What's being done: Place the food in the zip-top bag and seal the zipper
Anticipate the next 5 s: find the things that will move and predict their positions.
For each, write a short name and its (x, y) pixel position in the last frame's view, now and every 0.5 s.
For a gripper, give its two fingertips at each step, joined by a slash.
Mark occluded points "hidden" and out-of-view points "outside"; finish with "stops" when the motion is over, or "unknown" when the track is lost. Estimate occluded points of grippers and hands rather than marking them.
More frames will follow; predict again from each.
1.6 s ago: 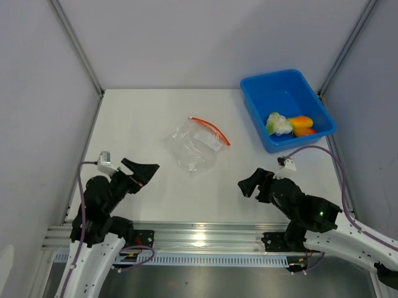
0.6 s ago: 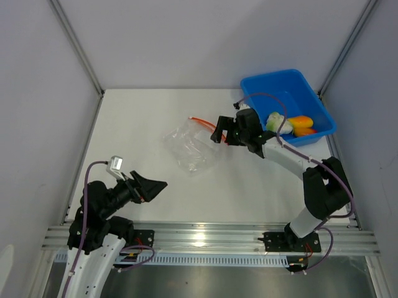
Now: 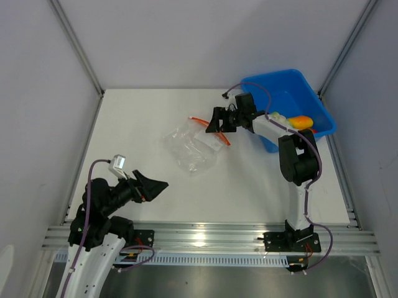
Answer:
clear zip-top bag with orange zipper: (196, 145) (193, 164) (189, 183) (185, 193) (181, 199) (180, 200) (184, 200) stops
robot's left gripper: (155, 183)/(167, 182) (156, 185)/(168, 184) (161, 184)/(168, 182) (172, 190)/(179, 185) (174, 189)/(182, 183) (177, 193)/(183, 188) (181, 190)/(181, 190) (175, 187)/(175, 187) (177, 185)/(177, 185) (176, 188)/(176, 188) (177, 189)/(177, 189)
robot's right gripper: (207, 131)/(218, 131) (203, 140)/(203, 140) (200, 172)/(200, 172) (196, 184)/(196, 184) (184, 199)/(184, 199) (181, 203)/(181, 203) (181, 203)/(182, 201) (191, 188)/(205, 174) (241, 113)/(262, 115) (260, 109)/(280, 115) (269, 117)/(288, 122)

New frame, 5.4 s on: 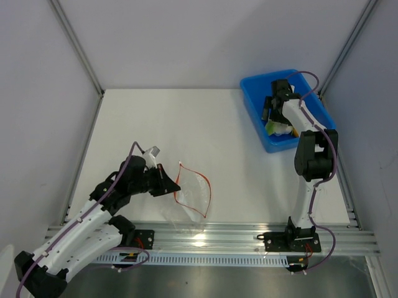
clear zip-top bag with orange zipper: (188, 201) (191, 201) (190, 201) (191, 201) (191, 201) (189, 200) (188, 199) (188, 198) (188, 196) (186, 193) (177, 189)
white cauliflower with green leaves: (279, 125) (278, 125) (280, 124) (278, 123) (273, 106) (232, 133) (218, 169) (206, 184) (201, 186) (195, 189) (186, 185)
robot's right gripper: (269, 122)/(288, 125) (269, 122)/(287, 125) (277, 122)/(280, 123) (277, 122)/(279, 122) (278, 102)/(281, 104) (236, 134)/(238, 135) (226, 168)/(227, 169) (213, 182)/(214, 183) (208, 182)/(210, 184) (201, 186)/(204, 187) (191, 182)/(195, 183)

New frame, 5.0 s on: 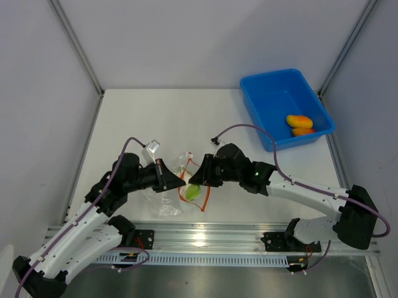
clear zip-top bag with orange zipper: (176, 189) (173, 188) (173, 196) (172, 203) (174, 203) (183, 195) (192, 187) (199, 179) (196, 189) stops
white cauliflower with green leaves: (185, 185) (178, 182) (178, 186) (179, 188) (181, 189) (188, 188) (196, 188) (204, 188) (193, 196) (191, 195) (190, 194)
robot's left gripper: (185, 182)/(185, 182) (185, 184)/(185, 184) (185, 186)/(185, 186) (185, 186)/(185, 186) (186, 186)/(186, 186) (186, 187)/(186, 187) (185, 189)/(185, 189) (186, 174)/(186, 174) (180, 178)/(180, 178) stops
robot's right gripper: (191, 181)/(194, 182) (184, 178)/(187, 178) (178, 183)/(193, 181) (199, 174)/(214, 172) (207, 186)/(219, 187) (203, 196)/(209, 196) (204, 189)/(204, 189) (200, 163)/(200, 163) (206, 169)/(211, 166) (215, 133)/(235, 129) (253, 91)/(272, 102)

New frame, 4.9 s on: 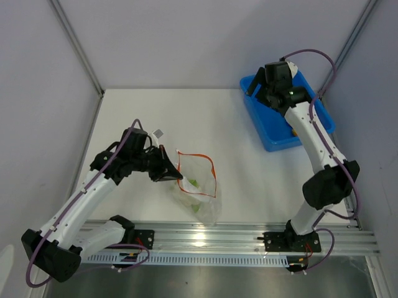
clear zip-top bag with orange zipper: (197, 188) (197, 188) (197, 184) (196, 180) (196, 178) (196, 178) (196, 181) (196, 184) (194, 185) stops
white cauliflower with green leaves: (190, 194) (190, 191) (189, 190) (188, 188) (188, 186) (188, 186) (188, 188) (187, 189) (187, 191) (187, 192) (184, 193)
yellow-orange mango: hidden (299, 122) (299, 122) (299, 122) (299, 122) (296, 121) (290, 102) (242, 116) (206, 143) (195, 168) (195, 178)
robot's left gripper: (182, 177)/(182, 177) (182, 175)/(182, 175) (186, 167)/(186, 167) (183, 161)/(183, 161) (182, 159)/(182, 159) (181, 159)/(181, 159) (183, 163)/(183, 163) (183, 164)/(183, 164) (183, 168)/(183, 168) (183, 170)/(183, 170) (182, 172)/(182, 172)
robot's right gripper: (251, 92)/(270, 102) (283, 93)/(293, 106) (288, 107)/(295, 121) (291, 111)/(297, 125) (295, 115)/(300, 129) (294, 116)/(297, 126) (285, 95)/(293, 105) (236, 109)/(247, 112) (199, 148)/(208, 144) (190, 174)/(199, 168) (191, 174)/(206, 166)

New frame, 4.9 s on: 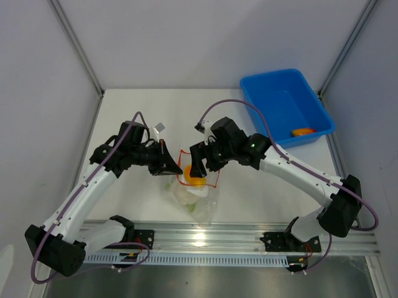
clear zip-top bag with orange zipper: (193, 188) (192, 189) (192, 189) (192, 189) (192, 190) (193, 190) (195, 189) (195, 185) (193, 182) (192, 179) (190, 176)
white cauliflower with green leaves: (185, 193) (182, 194) (182, 192) (182, 191) (183, 191) (186, 189) (185, 189) (185, 188) (184, 187) (182, 185) (181, 184)
yellow-orange mango: (195, 176) (201, 201) (199, 210) (200, 210) (200, 209) (200, 210) (201, 208) (204, 204) (204, 199) (205, 195) (205, 190)
robot's left gripper: (182, 172)/(182, 172) (182, 173)/(182, 173) (180, 175)/(180, 175) (181, 177)/(181, 177) (178, 178)/(178, 178) (176, 181)/(176, 181) (181, 176)/(181, 176) (183, 168)/(183, 168) (179, 166)/(179, 166) (177, 164)/(177, 164) (173, 163)/(173, 163)
robot's right gripper: (191, 175)/(205, 167) (194, 160)/(213, 152) (229, 115)/(251, 116) (249, 101)/(270, 109) (265, 90)/(286, 100) (286, 100)/(303, 114) (287, 104)/(301, 118) (287, 112)/(300, 126) (291, 121)/(302, 134) (295, 124)/(306, 137) (296, 131)/(307, 143)

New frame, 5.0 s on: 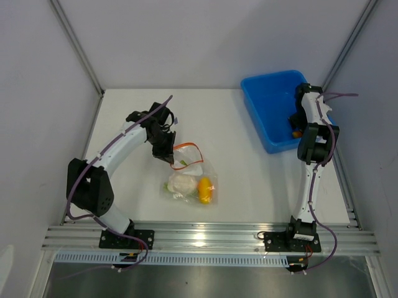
yellow-orange mango: (205, 190) (204, 188) (204, 190) (204, 195) (201, 195) (198, 199) (191, 201) (190, 201) stops
red-orange mango: (303, 133) (303, 133) (301, 128) (299, 116) (285, 94) (244, 109) (223, 141) (206, 159) (196, 170) (194, 169) (193, 170)
robot's right gripper: (296, 131)/(307, 143) (297, 130)/(307, 142) (299, 133)/(306, 141) (295, 122)/(304, 129) (278, 86)/(289, 93) (237, 111)/(247, 114) (216, 148)/(222, 145) (203, 166)/(207, 165) (191, 177)/(197, 175) stops

